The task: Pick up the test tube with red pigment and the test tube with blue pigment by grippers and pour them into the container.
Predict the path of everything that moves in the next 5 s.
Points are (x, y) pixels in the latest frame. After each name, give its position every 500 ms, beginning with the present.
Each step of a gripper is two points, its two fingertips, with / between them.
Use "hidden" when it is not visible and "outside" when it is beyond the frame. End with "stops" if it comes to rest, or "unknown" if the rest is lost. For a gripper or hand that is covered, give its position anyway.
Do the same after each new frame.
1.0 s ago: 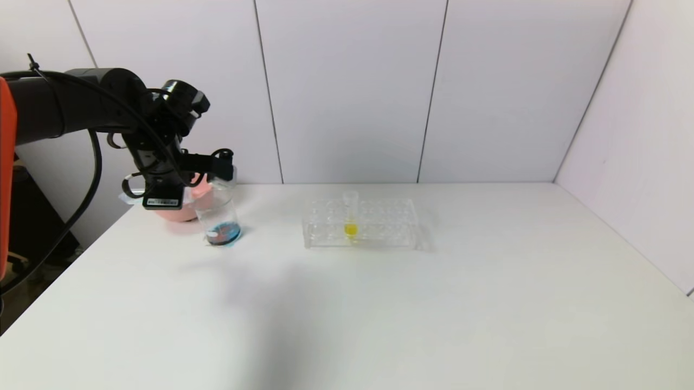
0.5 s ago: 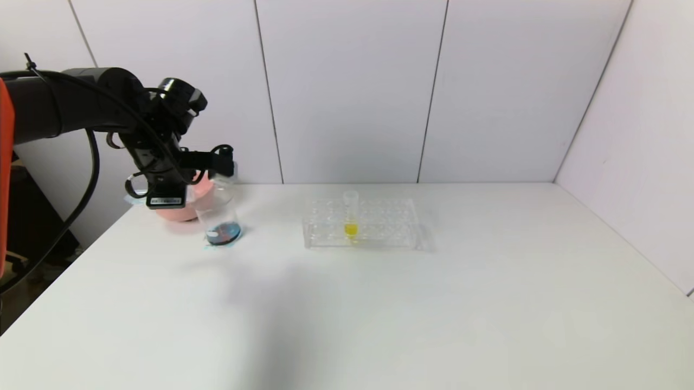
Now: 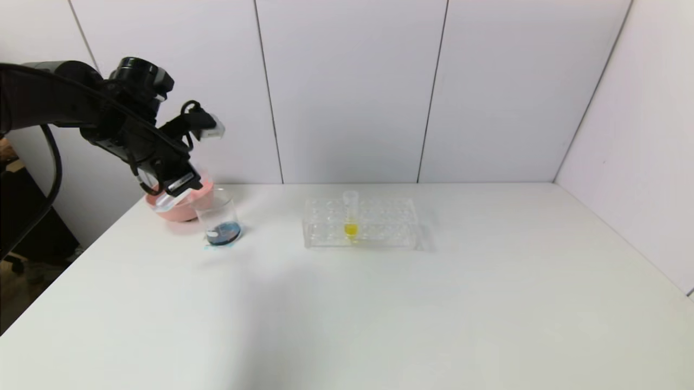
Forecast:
clear test tube with blue residue: (180, 192) (176, 201) (159, 195) (153, 181) (161, 167) (170, 170) (174, 176) (180, 191) (184, 202) stops
robot's left gripper: (191, 176)/(197, 183) (178, 181)/(188, 184) (151, 181)/(164, 181) (139, 170)/(153, 168) (149, 148)/(160, 146) (159, 153)/(169, 151) (161, 155)/(174, 153) (146, 158)/(187, 151) (154, 147)/(200, 139) (203, 149)/(247, 145) (180, 154)/(227, 152)

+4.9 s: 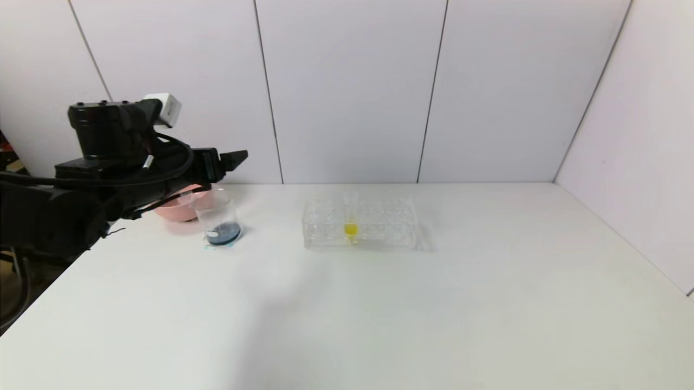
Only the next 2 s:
robot's left gripper: (188, 154)/(235, 152) (97, 152)/(160, 151) outside/(33, 160) outside outside

